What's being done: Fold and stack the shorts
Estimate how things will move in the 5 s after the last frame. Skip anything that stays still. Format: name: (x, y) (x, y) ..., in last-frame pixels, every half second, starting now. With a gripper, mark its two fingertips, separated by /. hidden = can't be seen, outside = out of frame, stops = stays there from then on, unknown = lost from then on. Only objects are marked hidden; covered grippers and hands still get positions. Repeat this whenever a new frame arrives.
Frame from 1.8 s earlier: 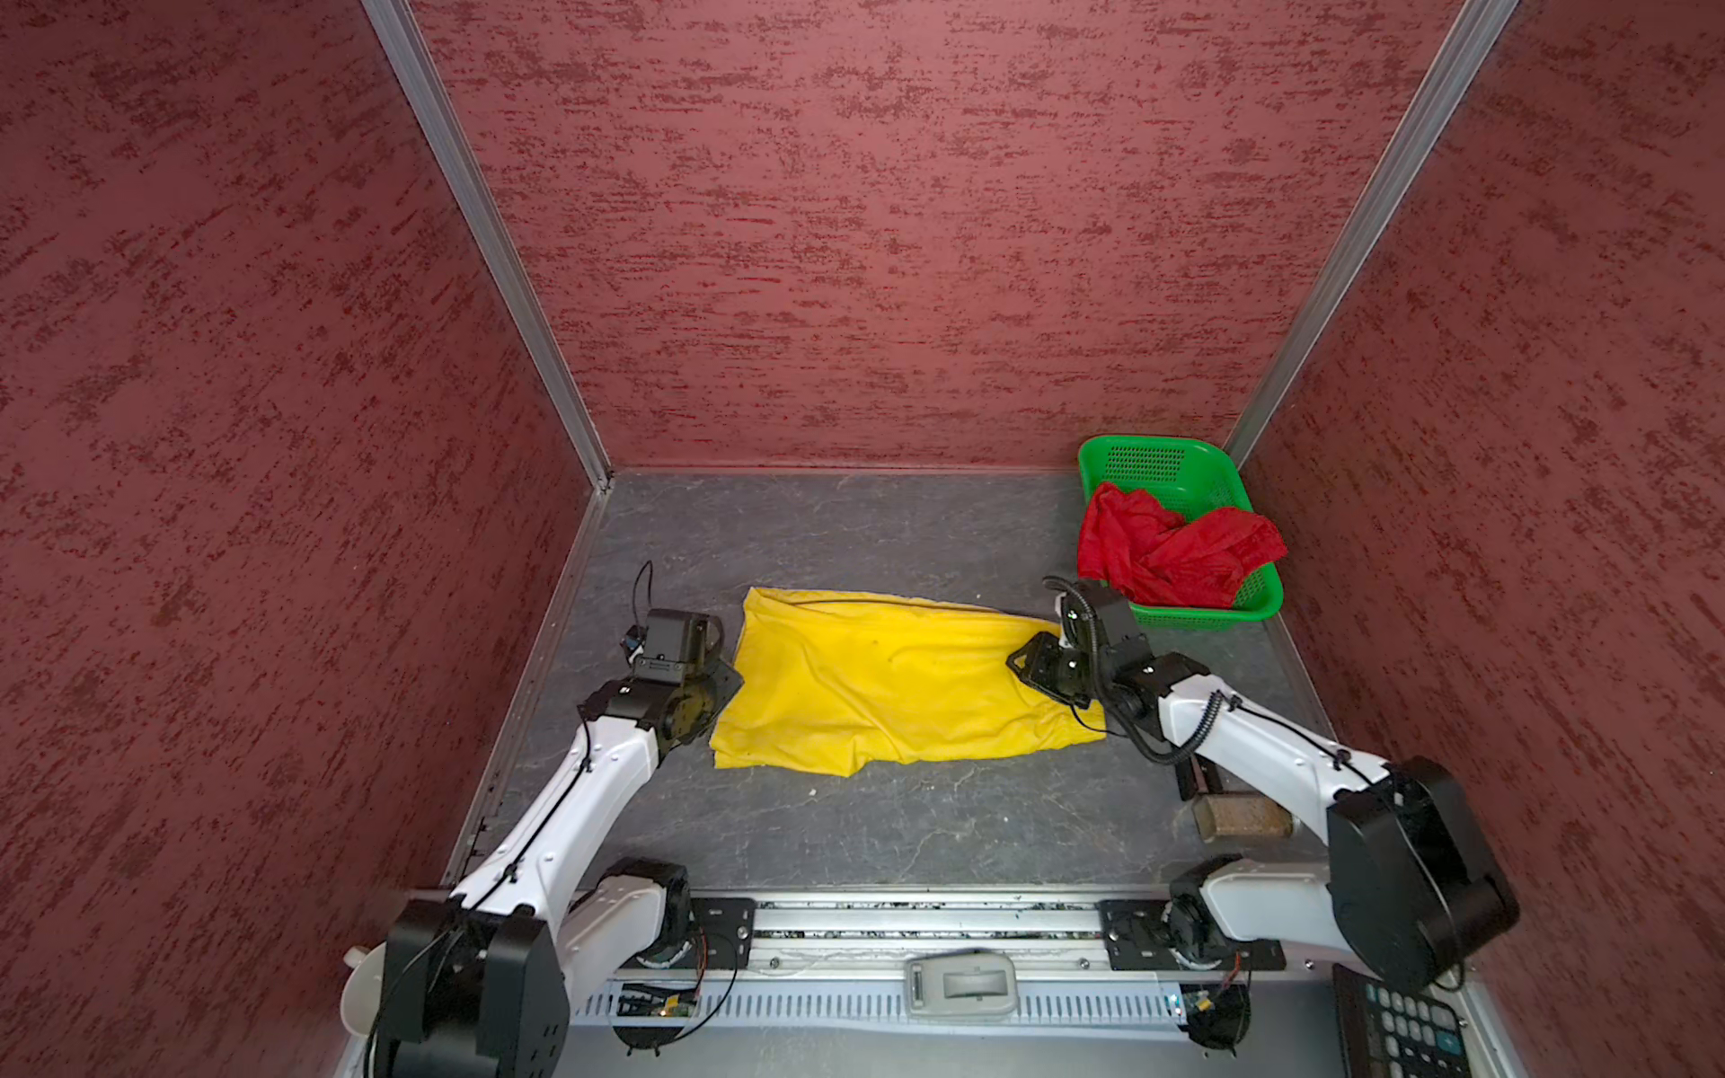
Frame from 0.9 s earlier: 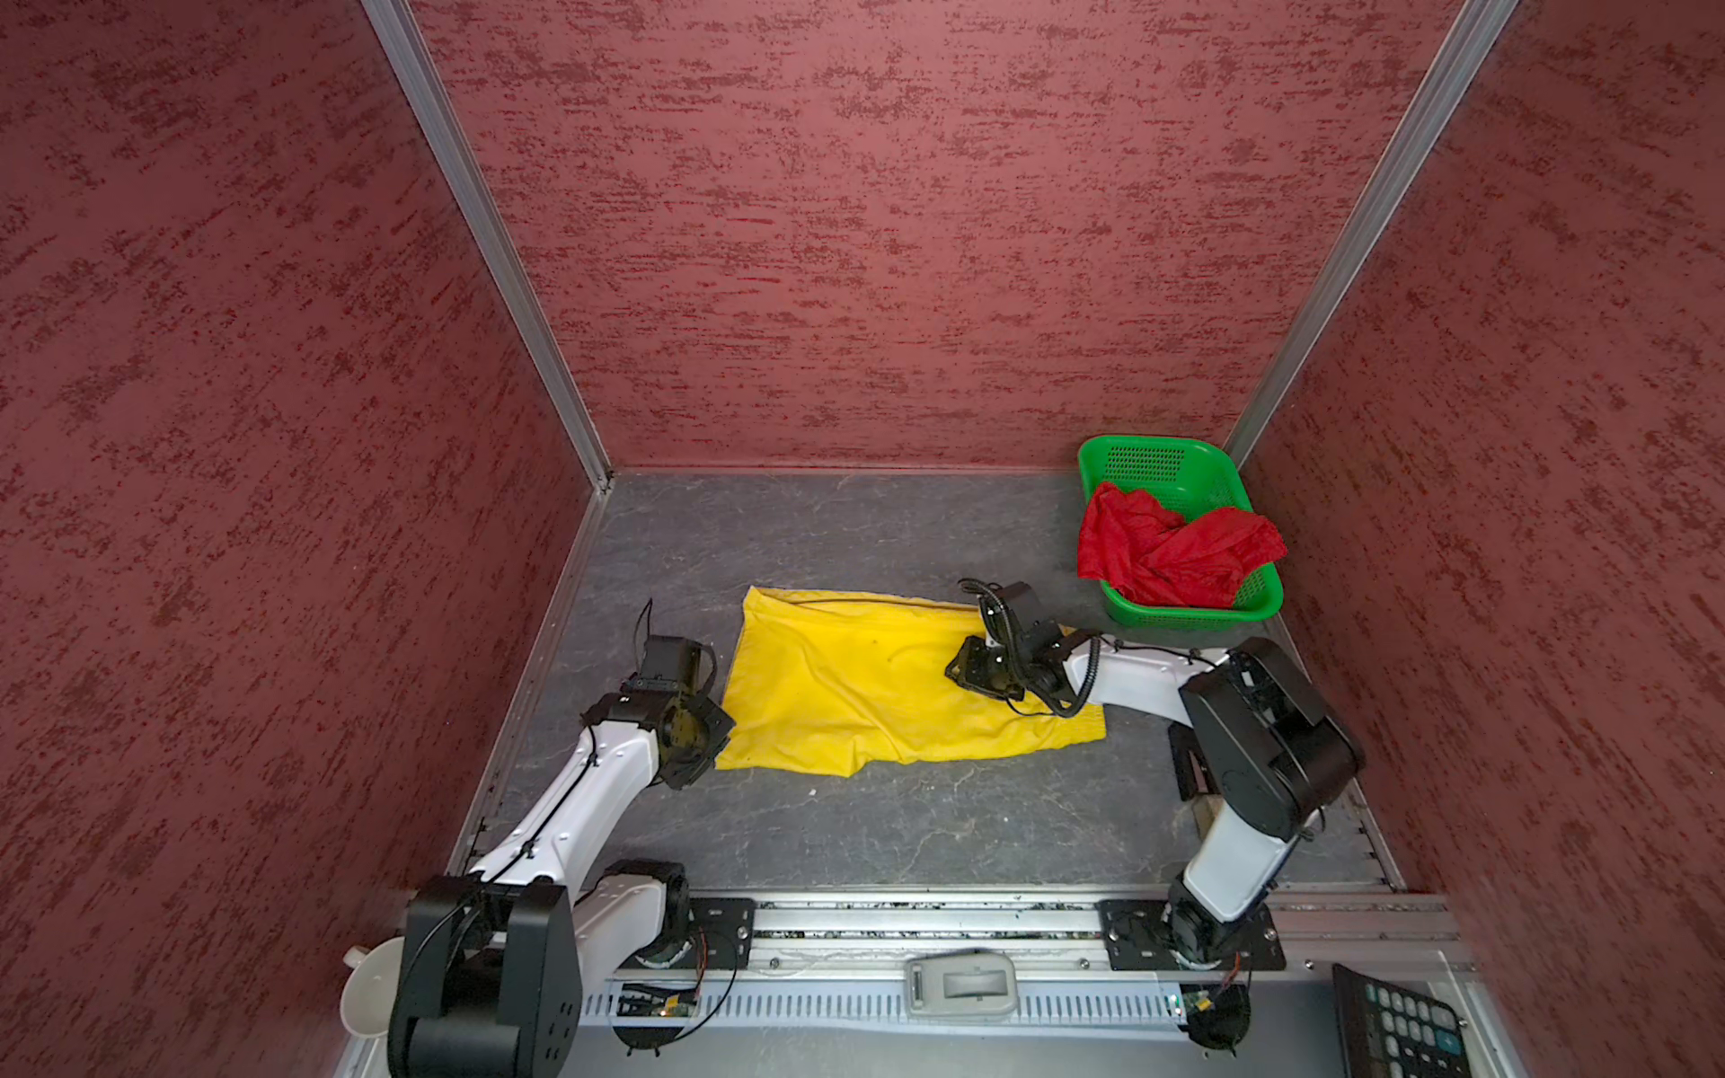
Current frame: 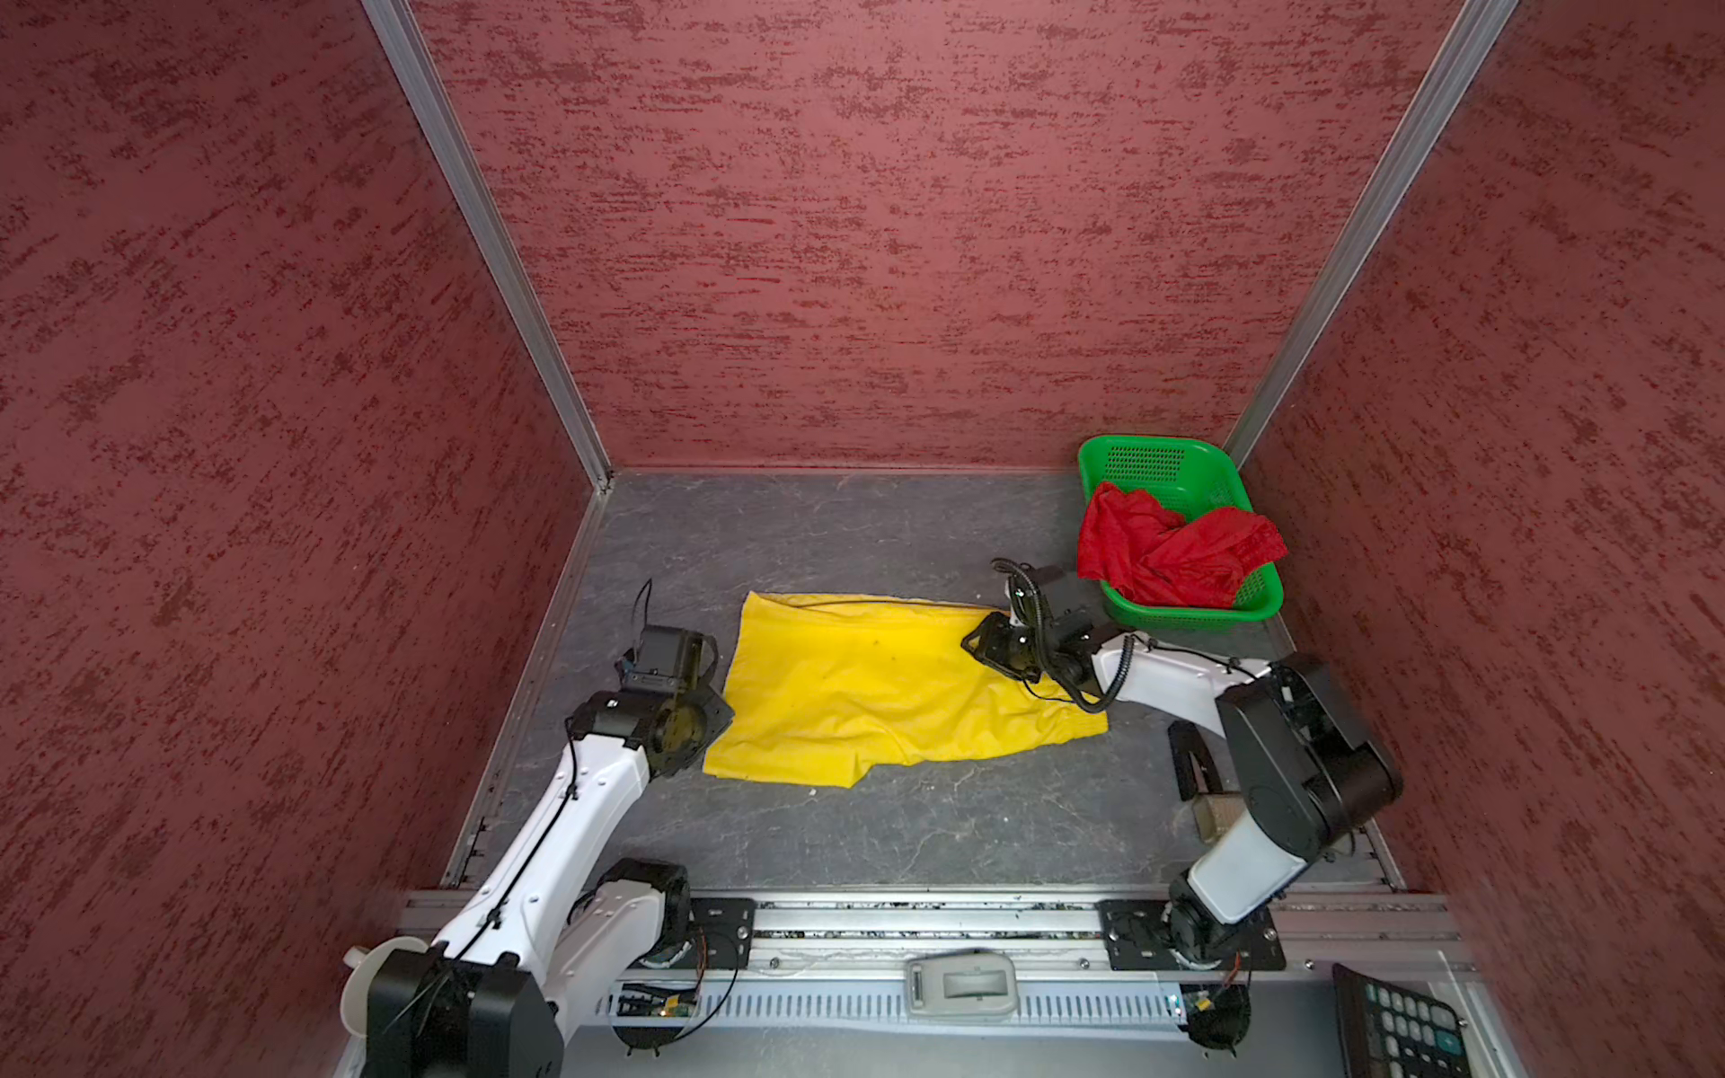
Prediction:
yellow shorts: (887, 687) (887, 687) (889, 687) (896, 692) (906, 685) (912, 665) stops
robot's left gripper: (699, 736)/(717, 718) (825, 638)/(827, 638) (855, 591)/(857, 590) (829, 568)/(842, 562) (796, 672)/(797, 672) (751, 681)/(770, 668) (719, 732)/(744, 701) (731, 738)/(750, 709) (730, 723)/(750, 691) (726, 721)/(744, 687) (737, 711)/(744, 697)
robot's right gripper: (962, 643)/(979, 652) (928, 672)/(943, 677) (934, 698)/(948, 703) (913, 644)/(929, 650) (911, 619)/(919, 623) (921, 583)/(937, 592) (967, 657)/(984, 667) (969, 674)/(986, 683) stops

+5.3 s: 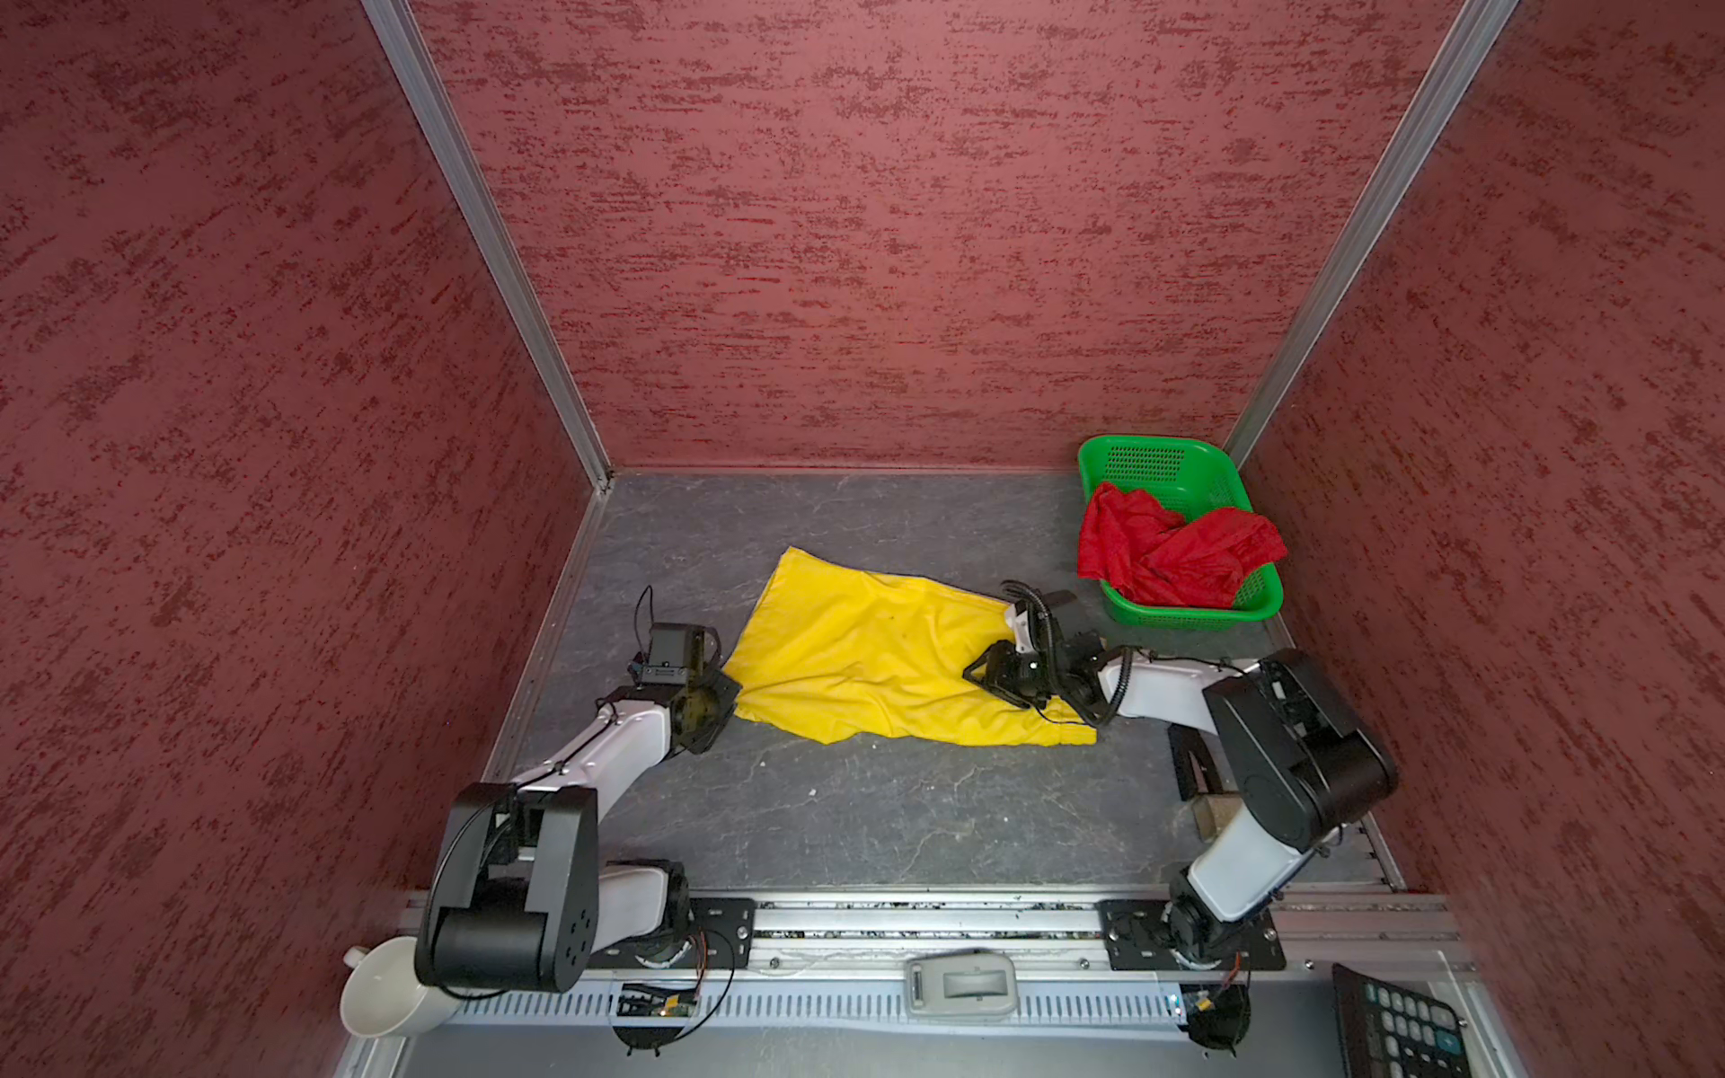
yellow shorts: (900, 658) (900, 660) (900, 663) (900, 666) (877, 666) (871, 666) (864, 664) (860, 663) (853, 659) (849, 660) (899, 649)
robot's left gripper: (725, 706)/(725, 705) (693, 727)/(709, 705) (769, 668)/(776, 662) (767, 727)/(768, 727) (737, 728)/(744, 720) (842, 626)/(879, 630) (1035, 673)/(1052, 723) (1037, 714)/(1042, 765) (1031, 714)/(1035, 731) (1035, 700)/(1041, 716) (963, 617)/(988, 641)
robot's right gripper: (969, 676)/(985, 685) (967, 675)/(986, 684) (947, 673)/(963, 679) (955, 702)/(972, 710) (938, 701)/(955, 709) (982, 621)/(1000, 632) (1107, 654)/(1122, 673) (1098, 672)/(1116, 698) (1070, 678)/(1083, 716) (1021, 675)/(1029, 715) (1041, 644)/(1045, 649)

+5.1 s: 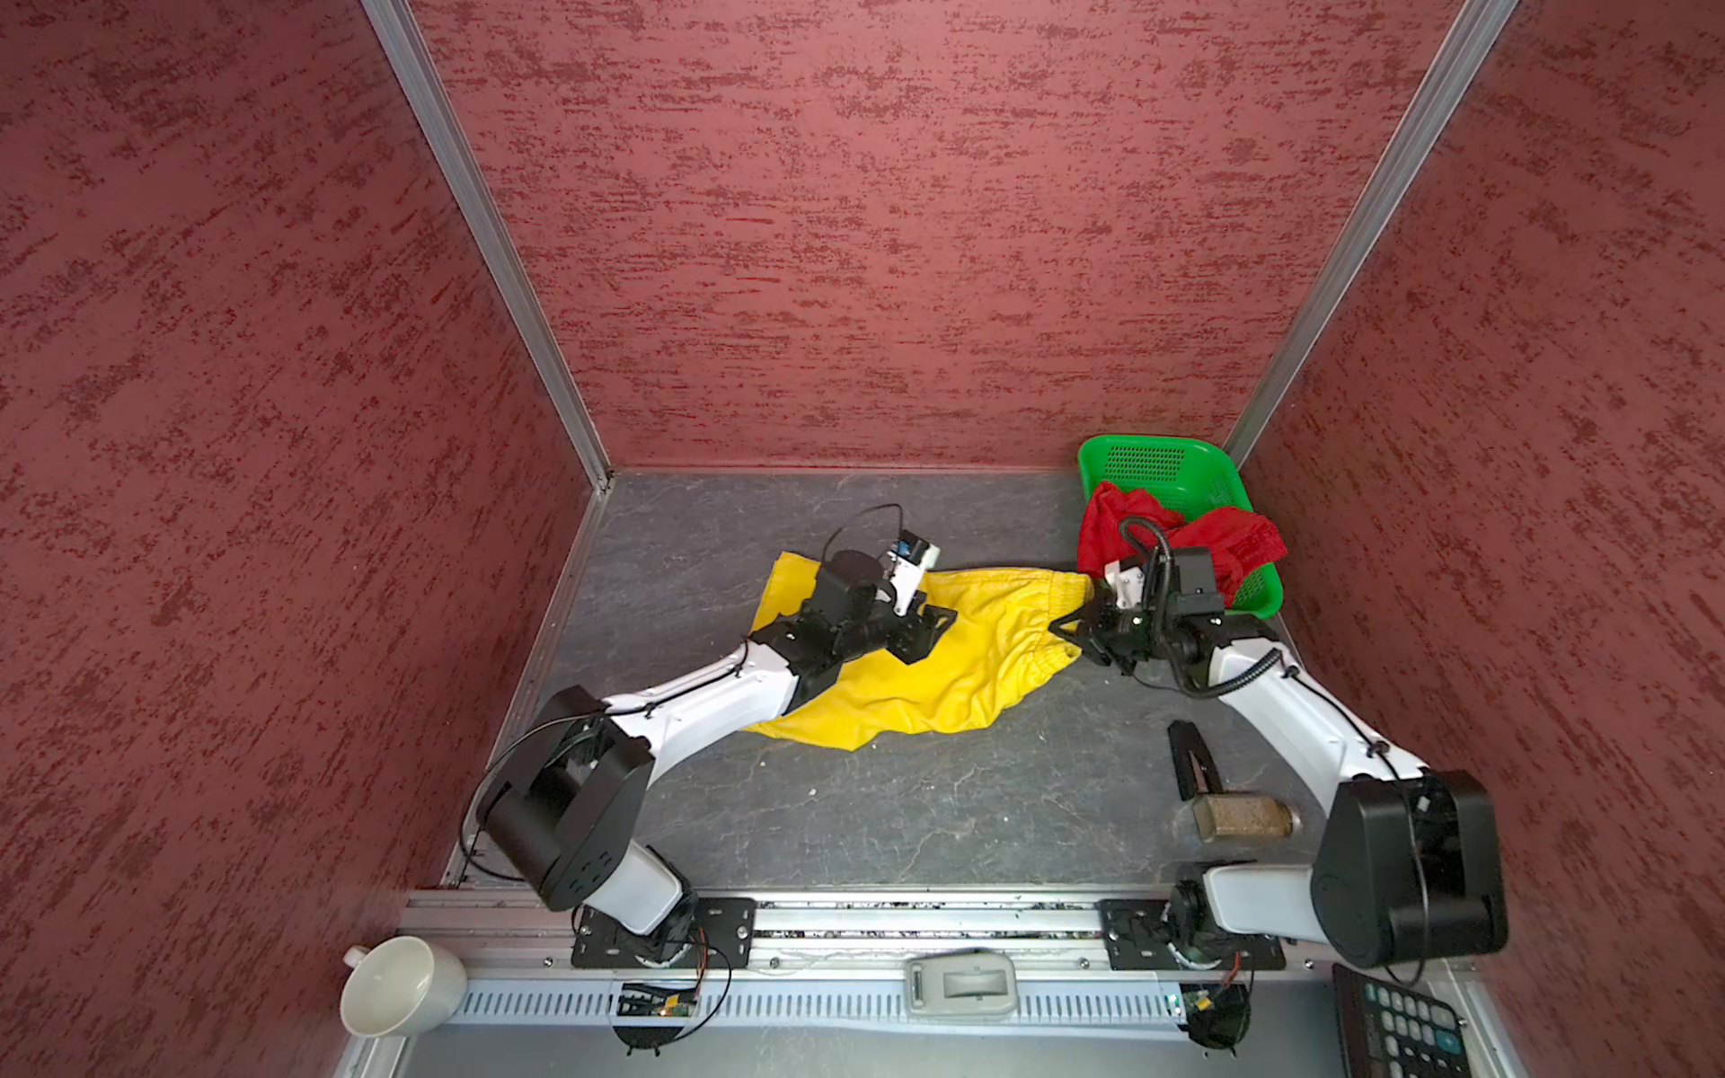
yellow shorts: (911, 647) (939, 616) (922, 604) (898, 619) (869, 622) (833, 607) (782, 588) (703, 558) stops
red shorts: (1175, 550) (1175, 550) (1175, 550) (1175, 550) (1175, 550) (1175, 550) (1175, 550) (1175, 550) (1171, 550) (1165, 541) (1147, 407)
robot's left gripper: (927, 599)/(955, 617) (814, 651)/(842, 646) (823, 655)/(840, 651) (808, 656)/(833, 649) (781, 613)/(811, 604) (843, 630)/(875, 622) (747, 593)/(774, 577) (675, 565)/(701, 544) (705, 525)/(744, 506) (718, 580)/(759, 563) (712, 538)/(755, 523)
robot's right gripper: (1052, 627)/(1056, 632) (1063, 560)/(1069, 563) (999, 534)/(1006, 536) (877, 571)/(896, 574) (876, 573)/(905, 580) (997, 604)/(1025, 617) (1024, 606)/(1052, 621) (1120, 531)/(1165, 552) (1163, 529)/(1208, 548) (1184, 515)/(1184, 516) (1231, 312)/(1232, 313)

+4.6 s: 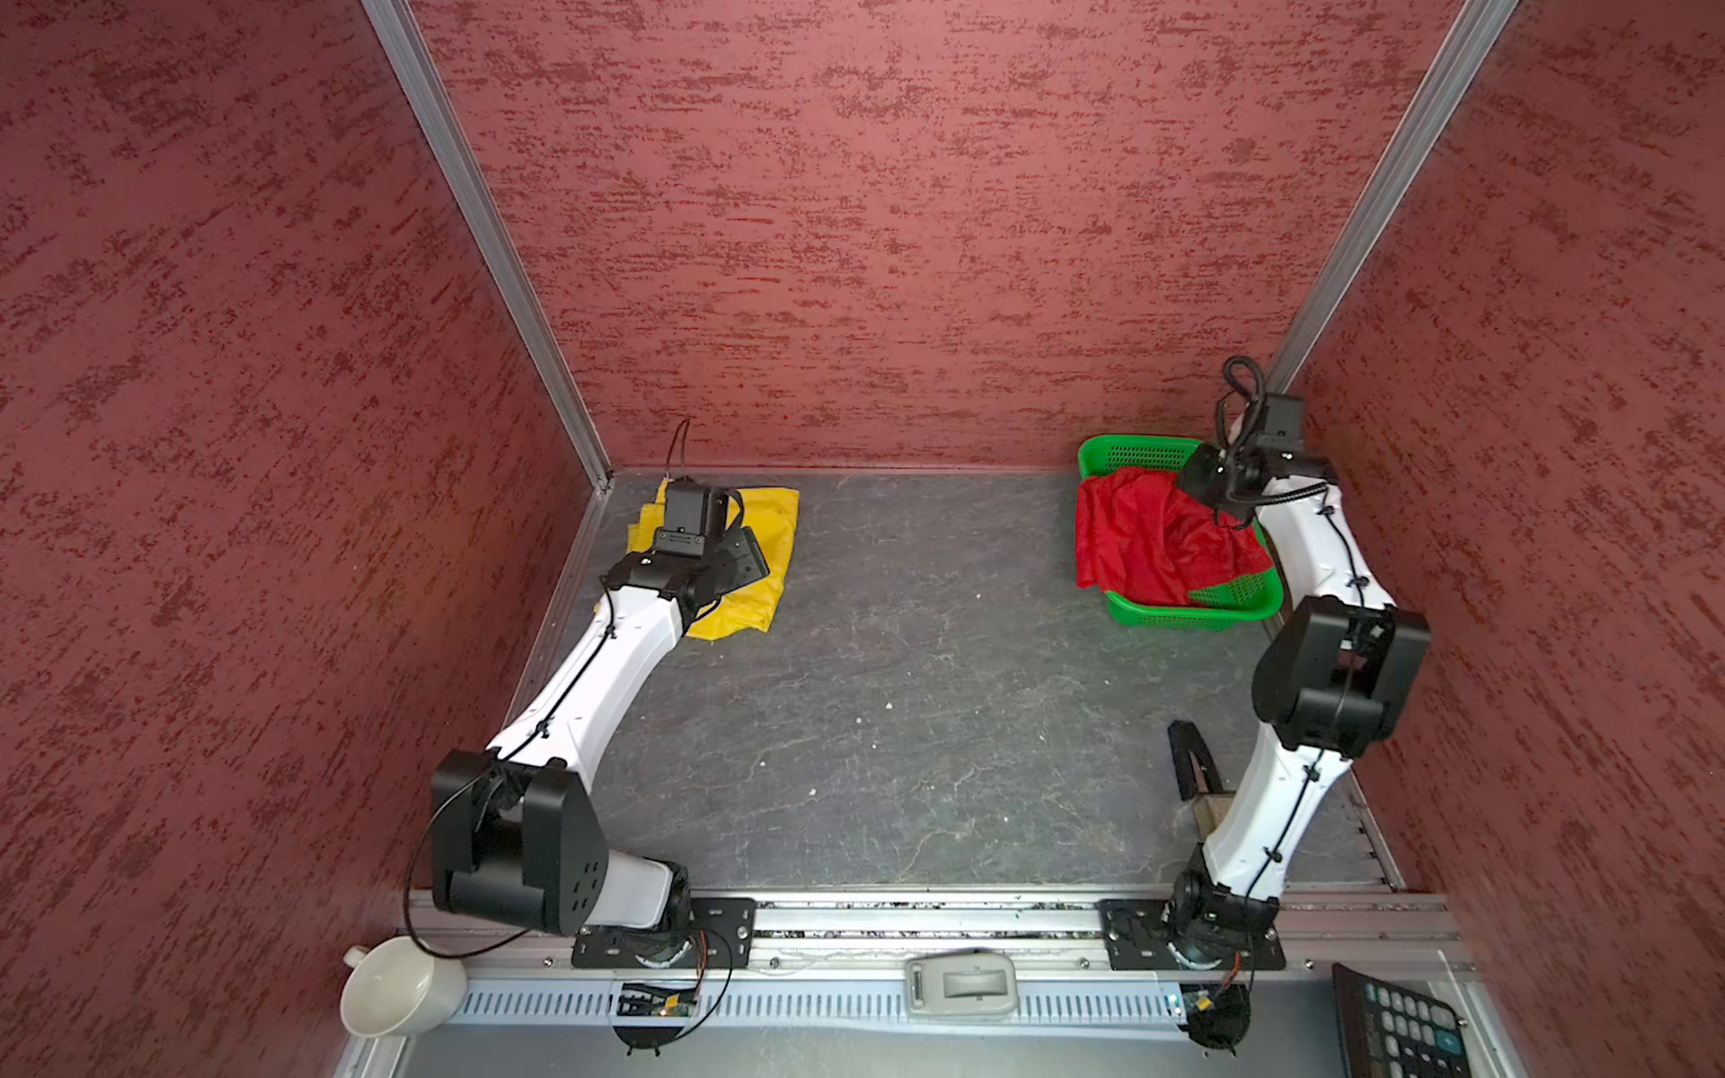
red shorts: (1164, 539) (1143, 375) (952, 555) (862, 639) (862, 635) (855, 621) (860, 623) (883, 645) (881, 640) (880, 606) (886, 521)
robot's left gripper: (713, 570)/(754, 553) (713, 530)/(758, 517) (712, 532)/(759, 523) (762, 655)/(799, 637) (800, 682)/(807, 677) (822, 517)/(823, 517) (965, 564)/(1005, 578) (815, 590)/(861, 579) (808, 608)/(853, 606) (853, 561)/(854, 561) (891, 456)/(893, 457)
robot's right gripper: (1194, 480)/(1195, 481) (1203, 296)/(1203, 296) (995, 480)/(1012, 481) (951, 592)/(985, 588) (917, 649)/(948, 650) (969, 580)/(999, 587) (1039, 578)/(1074, 590) (980, 617)/(1024, 616) (925, 625)/(965, 615) (932, 629)/(971, 614) (944, 615)/(983, 591)

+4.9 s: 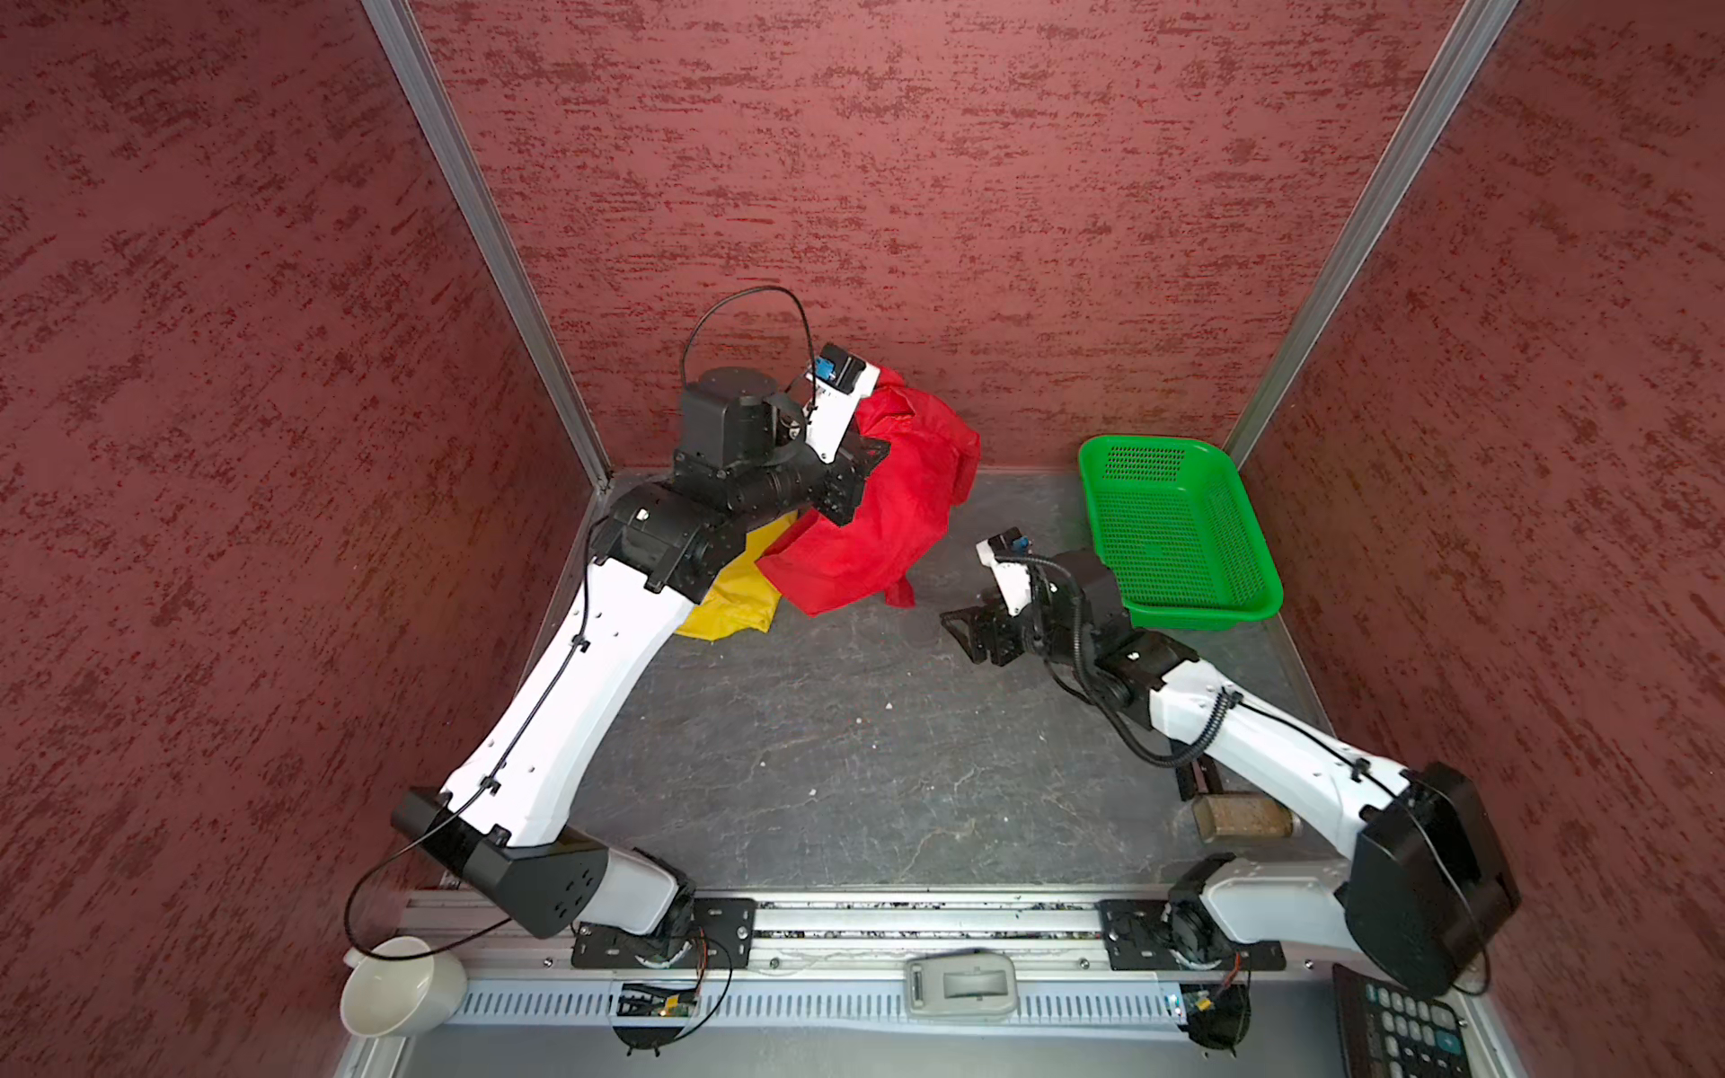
red shorts: (876, 499) (926, 610) (948, 657) (952, 659) (955, 662) (920, 623) (873, 581) (884, 628) (886, 628) (887, 628) (900, 609)
robot's left gripper: (883, 446)/(884, 447) (863, 556)/(915, 566) (775, 616)/(814, 596) (825, 621)/(854, 596) (865, 590)/(891, 568) (875, 578)/(876, 577) (845, 447)/(846, 447) (946, 634)/(986, 653) (816, 695)/(857, 678) (837, 713)/(869, 692) (852, 683)/(854, 682)
robot's right gripper: (944, 617)/(982, 596) (972, 625)/(1015, 605) (890, 621)/(932, 593) (957, 652)/(975, 648) (956, 656)/(972, 654) (944, 654)/(960, 651) (899, 539)/(929, 534) (1012, 619)/(1046, 631) (1015, 664)/(1048, 687) (1003, 674)/(1024, 693) (1018, 675)/(1019, 676)

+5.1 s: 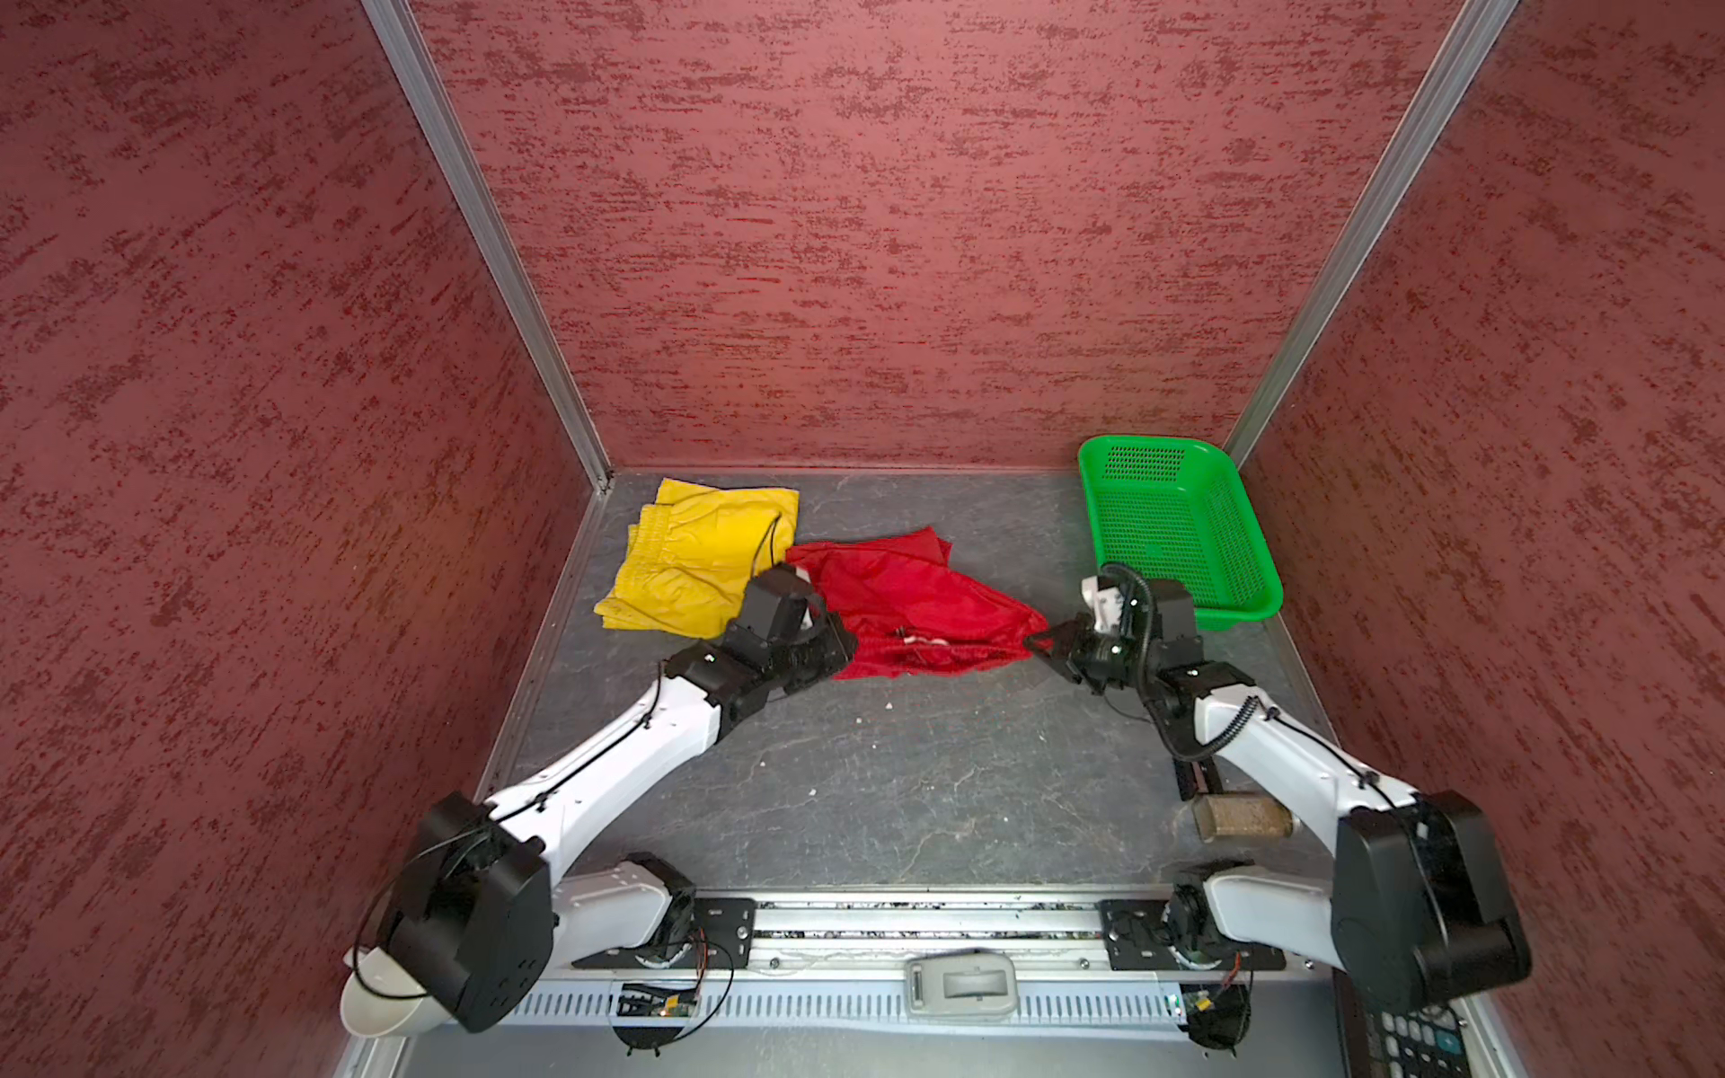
red shorts: (903, 604) (922, 526) (926, 554) (903, 528) (910, 441) (896, 484) (871, 439) (871, 579) (914, 593) stops
robot's left gripper: (851, 641)/(853, 640) (806, 455)/(809, 455) (774, 448)/(777, 449) (775, 382)/(778, 381) (719, 395)/(723, 395) (748, 368)/(751, 367) (754, 370)/(757, 370) (805, 692)/(808, 692) (779, 736)/(821, 726) (891, 668)/(917, 699) (938, 689)/(944, 726)
robot's right gripper: (1026, 639)/(1027, 640) (1112, 431)/(1112, 431) (1173, 427)/(1173, 426) (1074, 371)/(1074, 371) (1131, 399)/(1131, 398) (1070, 353)/(1071, 353) (1038, 338)/(1039, 339) (1032, 641)/(1033, 642) (1084, 673)/(1112, 692) (1073, 700)/(1099, 725) (1069, 693)/(1085, 711)

